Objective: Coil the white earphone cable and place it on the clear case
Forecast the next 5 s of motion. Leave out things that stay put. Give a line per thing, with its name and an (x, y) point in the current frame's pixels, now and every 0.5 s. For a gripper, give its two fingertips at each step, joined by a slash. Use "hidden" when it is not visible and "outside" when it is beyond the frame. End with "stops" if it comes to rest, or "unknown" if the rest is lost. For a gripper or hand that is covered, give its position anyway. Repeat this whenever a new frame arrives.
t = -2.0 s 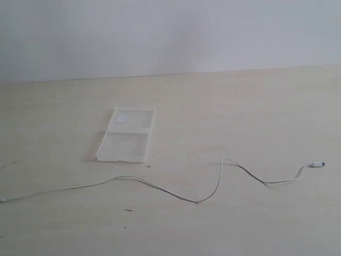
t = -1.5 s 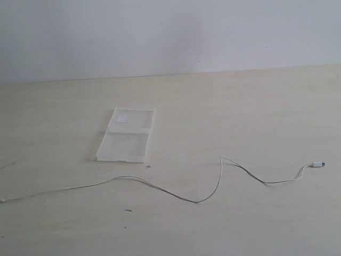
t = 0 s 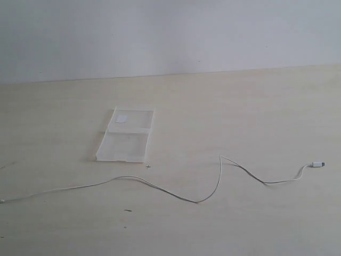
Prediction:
white earphone cable: (160, 188) (160, 188) (160, 188) (160, 188) (160, 188) (160, 188) (160, 188) (160, 188) (160, 187) (159, 185) (158, 178)
robot's right gripper: outside (237, 94)/(237, 94) (145, 139)/(152, 133) (106, 174)/(121, 159) (122, 189)/(137, 173) (117, 178)/(132, 163) (125, 188)/(138, 172) (130, 189)/(140, 174) (131, 190)/(136, 179) (135, 184)/(136, 183) (129, 154)/(129, 154)

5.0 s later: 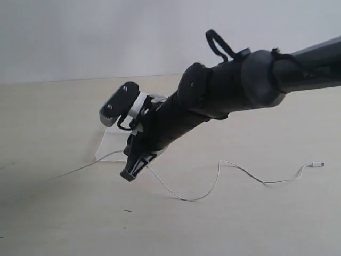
white earphone cable: (158, 178) (144, 143) (122, 123) (156, 138) (183, 144) (204, 144) (207, 142) (213, 141) (221, 141) (215, 141) (219, 141)
robot's left gripper: outside outside outside outside outside outside outside outside outside (19, 72)/(19, 72) (64, 95)/(64, 100)
robot's right gripper: (129, 154)/(129, 154) (116, 77)/(117, 76) outside outside stops

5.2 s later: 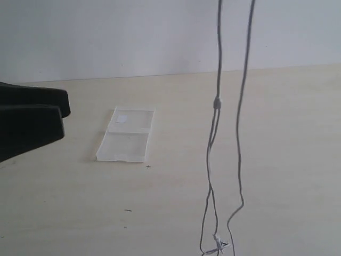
white earphone cable: (223, 141) (153, 147) (102, 139) (100, 139) (81, 147) (83, 147) (86, 147) (88, 147) stops
robot's left gripper: (71, 102)/(65, 122) (69, 94)/(66, 135) (77, 93)/(75, 128) (83, 94)/(80, 131) (97, 96)/(97, 136) (98, 90)/(101, 126) (112, 106)/(113, 127) (112, 107)/(113, 124) (112, 111)/(112, 112) (112, 106)/(113, 111) (111, 102)/(115, 120)

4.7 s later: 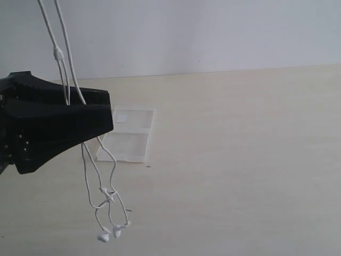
white earphone cable: (90, 147) (91, 147) (92, 147) (91, 148) (88, 149) (67, 138) (83, 134) (93, 131) (76, 135) (60, 139) (65, 137)
robot's left gripper: (111, 100)/(114, 118) (111, 104)/(115, 123) (113, 106)/(116, 124) (119, 123)/(121, 130) (116, 135)/(116, 136) (70, 114)/(70, 115) (57, 111)/(57, 111) (56, 109)/(56, 109) (49, 77)/(49, 78) (48, 72)/(48, 73) (47, 71)/(47, 71)
robot's right gripper: outside outside outside outside outside outside outside (195, 59)/(196, 58) (190, 117)/(191, 117) (178, 162)/(209, 140) (149, 171)/(176, 137)

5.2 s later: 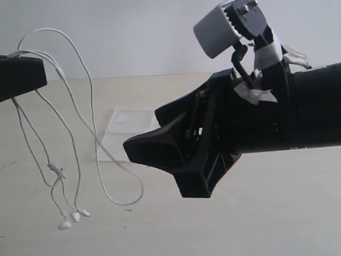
white earphone cable: (67, 136) (63, 141) (61, 136) (62, 136) (64, 136) (64, 139) (64, 138) (64, 136) (60, 139) (59, 138) (58, 135)
robot's right gripper: (128, 152)/(157, 120) (88, 153)/(123, 107) (81, 183)/(110, 135) (29, 176)/(66, 127) (14, 172)/(58, 132) (49, 173)/(90, 130) (51, 161)/(97, 123) (25, 171)/(70, 123) (10, 176)/(57, 129) (14, 185)/(50, 145) (12, 187)/(48, 146)

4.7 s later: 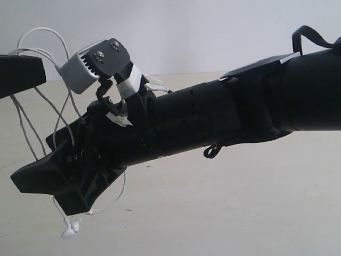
white earphone cable: (58, 139) (59, 133) (54, 128) (54, 122) (51, 120) (48, 118) (37, 122) (42, 123) (39, 123) (35, 123) (34, 127)
robot's left gripper: (46, 70)/(46, 70) (43, 60)/(43, 61) (36, 51)/(36, 51) (33, 44)/(34, 43) (21, 34)/(21, 34) (0, 44)/(1, 44) (1, 45)/(2, 45) outside outside stops
robot's right gripper: (15, 184)/(48, 147) (11, 188)/(49, 145) (16, 182)/(49, 147) (24, 177)/(56, 143) (33, 169)/(67, 140) (47, 162)/(89, 119) (70, 129)/(114, 97) (34, 131)/(82, 95) outside/(48, 96) outside/(35, 94) outside/(31, 88)

